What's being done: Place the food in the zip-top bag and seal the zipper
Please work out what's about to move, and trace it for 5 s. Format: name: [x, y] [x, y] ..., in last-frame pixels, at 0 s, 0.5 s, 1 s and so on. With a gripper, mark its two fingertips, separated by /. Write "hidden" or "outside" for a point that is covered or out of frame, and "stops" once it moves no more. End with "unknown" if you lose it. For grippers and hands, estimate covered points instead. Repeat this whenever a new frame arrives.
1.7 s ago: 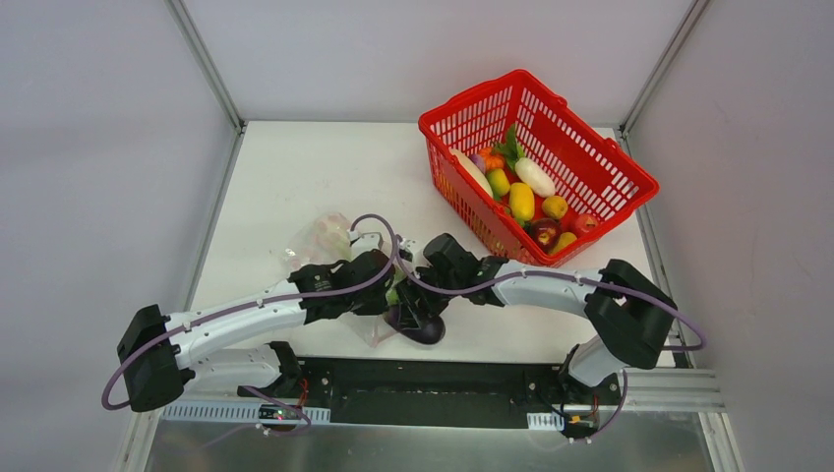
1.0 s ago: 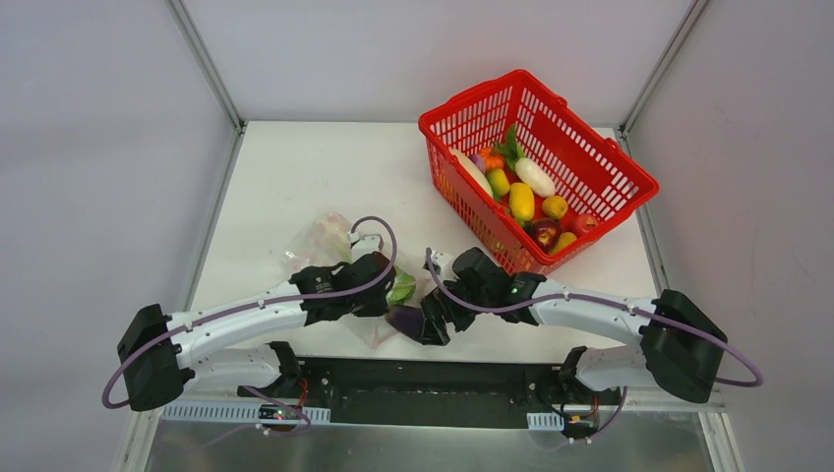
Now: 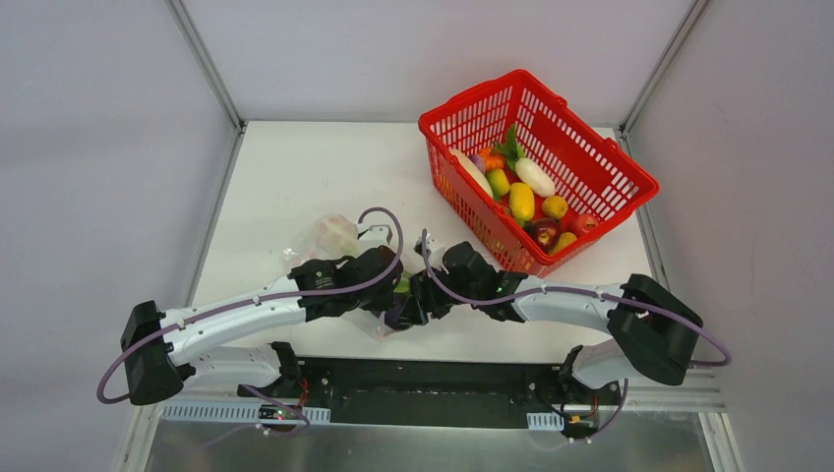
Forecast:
dark purple eggplant: [392, 313] [382, 308] [375, 306] [369, 302] [363, 298] [354, 296] stops
robot's left gripper: [393, 296]/[393, 296] [388, 284]/[388, 284] [386, 281]/[386, 281] [396, 278]/[396, 278] [391, 277]/[391, 277] [377, 266]/[377, 266] [376, 262]/[376, 262] [384, 266]/[384, 266] [387, 268]/[387, 268] [383, 267]/[383, 267] [381, 266]/[381, 266]
robot's right gripper: [398, 319]/[411, 311] [387, 314]/[404, 301] [399, 314]/[400, 313] [374, 293]/[375, 293] [374, 297]/[377, 294] [414, 281]/[421, 275] [487, 157]/[504, 156] [536, 174]/[569, 184] [530, 204]/[564, 212] [534, 218]/[567, 225] [529, 228]/[554, 235]

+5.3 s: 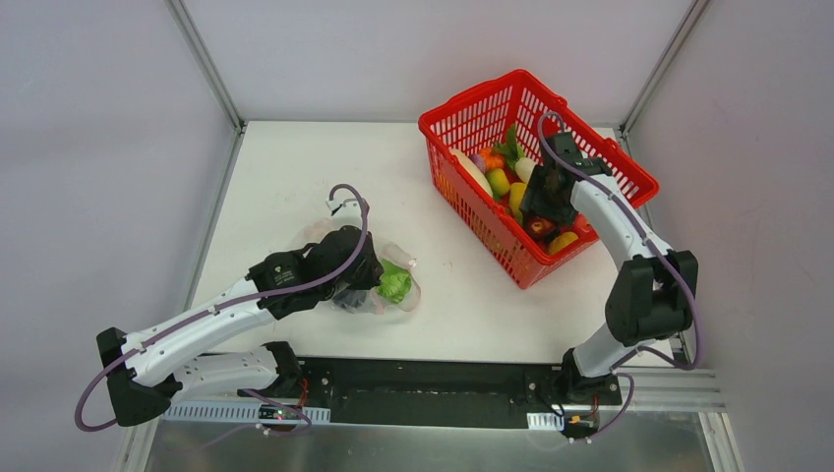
clear zip-top bag: [358, 269] [358, 269] [358, 269] [368, 273] [378, 277] [388, 281] [385, 283] [381, 285] [375, 288] [371, 284] [381, 296]
dark purple eggplant: [351, 293] [351, 293] [351, 293] [361, 295] [372, 297] [383, 299] [378, 310] [367, 316] [348, 309] [339, 302] [342, 302]
green napa cabbage: [370, 267] [370, 267] [370, 267] [382, 271] [394, 275] [406, 279] [407, 276] [405, 277] [402, 284] stops
dark red apple: [540, 224] [551, 200] [520, 192] [488, 220] [457, 248] [425, 277] [407, 268] [395, 268] [392, 288] [384, 290] [391, 312]
robot's left gripper: [381, 267]/[381, 267] [381, 267]/[381, 267] [381, 267]/[381, 267] [383, 265]/[383, 265] [394, 264]/[394, 264] [415, 264]/[415, 264] [398, 250]/[398, 250] [372, 241]/[372, 241] [382, 248]/[383, 248] [375, 246]/[376, 246] [374, 245]/[376, 245]
robot's right gripper: [529, 214]/[555, 223] [538, 185]/[564, 197] [509, 187]/[529, 190] [455, 261]/[464, 251] [418, 293]/[430, 283] [409, 279]/[421, 270] [395, 274]/[407, 259] [394, 276]/[406, 255] [402, 275]/[409, 261] [412, 269]/[430, 255] [424, 268]/[438, 263]

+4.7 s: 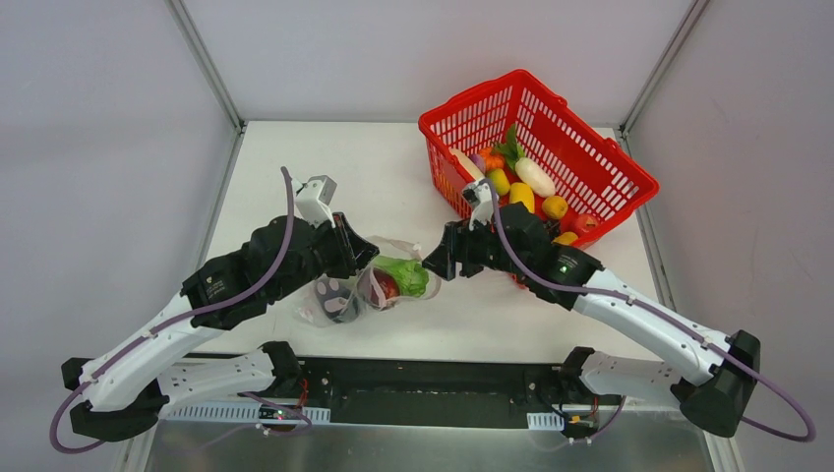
clear zip-top bag: [369, 282] [388, 305] [388, 303] [388, 295] [388, 295] [388, 295] [388, 295] [374, 278] [357, 271] [355, 269] [354, 263]
green napa cabbage: [394, 275] [399, 287] [397, 288] [389, 280] [388, 280] [388, 280] [388, 280] [379, 268] [370, 269] [367, 268] [365, 259]
dark red apple: [379, 288] [399, 327] [397, 329] hidden [395, 323] [395, 323] [395, 323] hidden [357, 294] [352, 292] [352, 289]
robot's left gripper: [375, 246]/[376, 246] [372, 245]/[374, 245] [414, 288]/[434, 301] [439, 313]/[461, 331] [436, 322]/[452, 333] [433, 314]/[440, 319] [435, 316]/[435, 316] [391, 267]/[391, 267] [369, 255]/[369, 255] [364, 253]/[364, 253] [354, 246]/[354, 246]
robot's right gripper: [424, 262]/[442, 254] [425, 272]/[441, 267] [464, 272]/[485, 271] [486, 250]/[506, 254] [516, 244]/[531, 253] [520, 245]/[535, 255] [524, 248]/[540, 259] [503, 252]/[517, 256] [421, 276]/[441, 276] [412, 277]/[421, 276] [403, 268]/[403, 268]

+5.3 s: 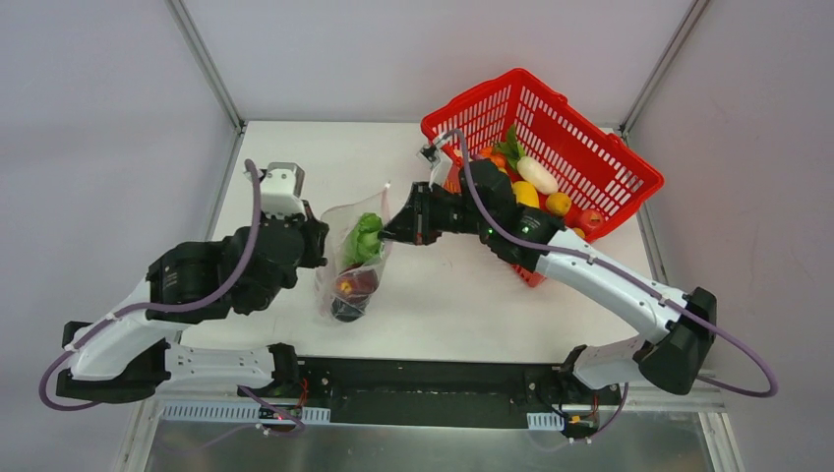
clear zip-top bag: [354, 253] [349, 253] [344, 253] [350, 269] [353, 276] stops
dark purple eggplant: [349, 303] [343, 297] [338, 295] [318, 306] [310, 310] stops
green napa cabbage: [362, 245] [345, 255] [348, 259] [360, 274] [365, 280] stops
dark red apple: [356, 284] [343, 289] [338, 289] [330, 300] [327, 305] stops
long yellow mango: [525, 201] [525, 201] [525, 201] [525, 201] [525, 201] [523, 203] [507, 216] [495, 223] [496, 223] [500, 222] [501, 213]
green-yellow citrus fruit: [500, 181] [500, 181] [500, 181] [500, 181] hidden [498, 183] [482, 194] [474, 201] stops
red plastic basket: [540, 173] [540, 173] [540, 173] [540, 173] [540, 173] [537, 176] [519, 189] [506, 198] stops
white radish with green leaves: [534, 172] [534, 172] [534, 172] [534, 172] [534, 172] [534, 172] hidden [511, 201] stops
robot's left gripper: [324, 222]/[324, 222] [322, 241]/[322, 241] [309, 234]/[309, 234] [351, 241]/[351, 241] [364, 244]/[364, 244] [362, 246]/[362, 246] [361, 246]/[361, 246] [354, 245]/[354, 245] stops
robot's right gripper: [378, 234]/[378, 234] [361, 232]/[361, 232] [366, 235]/[366, 235] [401, 250]/[403, 250] [434, 204]/[453, 199] [508, 170]/[535, 178] [452, 202]/[480, 208] [479, 192]/[510, 201] [489, 206]/[515, 217] [489, 218]/[508, 226] [499, 190]/[519, 200]

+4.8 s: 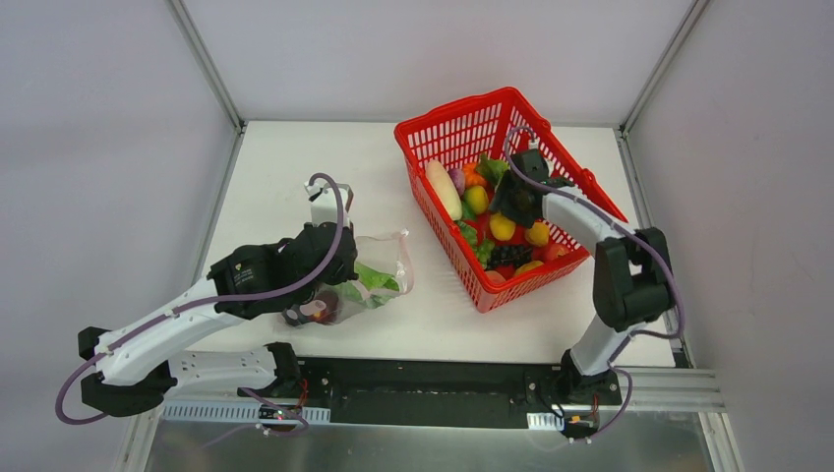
long yellow mango: [503, 220] [499, 205] [485, 200] [439, 249] [406, 276] [377, 269] [345, 262] [326, 277] [317, 288] stops
robot's left gripper: [353, 248]/[353, 248] [356, 249]/[356, 249] [360, 252]/[360, 252] [365, 252]/[365, 252] [376, 258]/[376, 258] [372, 263]/[372, 263] [352, 256]/[352, 256] stops
robot's right gripper: [494, 211]/[513, 220] [495, 187]/[514, 196] [472, 189]/[485, 191] [414, 269]/[421, 260] [389, 282]/[400, 271] [372, 274]/[386, 261] [360, 285]/[380, 263] [374, 283]/[384, 268] [421, 229]/[440, 217] [495, 179]/[515, 186] [472, 169]/[491, 175]

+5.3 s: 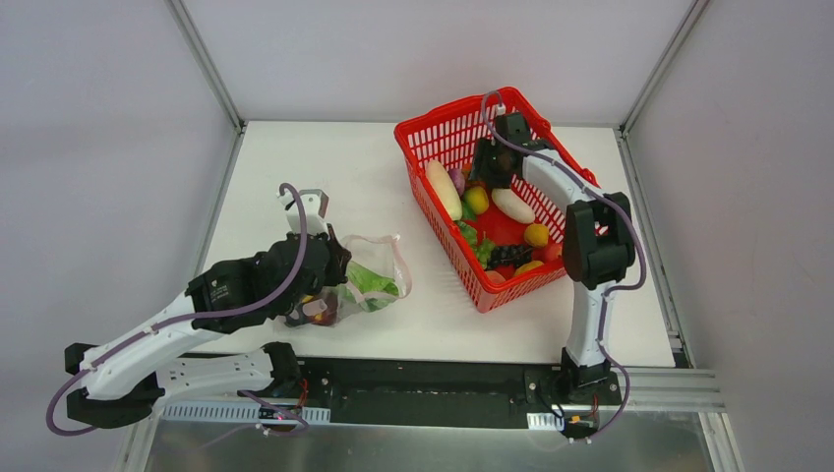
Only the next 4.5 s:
clear zip-top bag: [349, 278] [348, 278] [345, 279] [346, 280] [358, 275] [368, 270] stops
dark purple eggplant: [305, 309] [304, 309] [301, 308] [302, 308] [316, 309] [326, 307] [331, 306] stops
green napa cabbage: [365, 284] [363, 284] [360, 286] [361, 284] [372, 277] [384, 272] stops
dark red apple: [322, 308] [319, 308] [317, 308] [317, 307] [334, 305] [345, 301] [349, 301] stops
long yellow mango: [314, 291] [313, 291] hidden hidden [332, 289] [334, 285] stops
green-yellow citrus fruit: [477, 200] [479, 201] [485, 206] [492, 191] [488, 189] [485, 185] [460, 215] [430, 249] [414, 254] [405, 249]
robot's left gripper: [347, 250]/[347, 250] [346, 251]/[346, 251] [342, 252]/[342, 252] [343, 255]/[343, 255] [372, 248]/[372, 248] [381, 241]/[381, 241] stops
robot's right gripper: [469, 180]/[485, 185] [467, 191]/[490, 195] [474, 207]/[493, 208] [482, 188]/[502, 191] [474, 187]/[492, 191] [473, 182]/[488, 184] [448, 221]/[455, 216] [423, 263]/[430, 253] [403, 266]/[413, 254] [391, 258]/[403, 246]

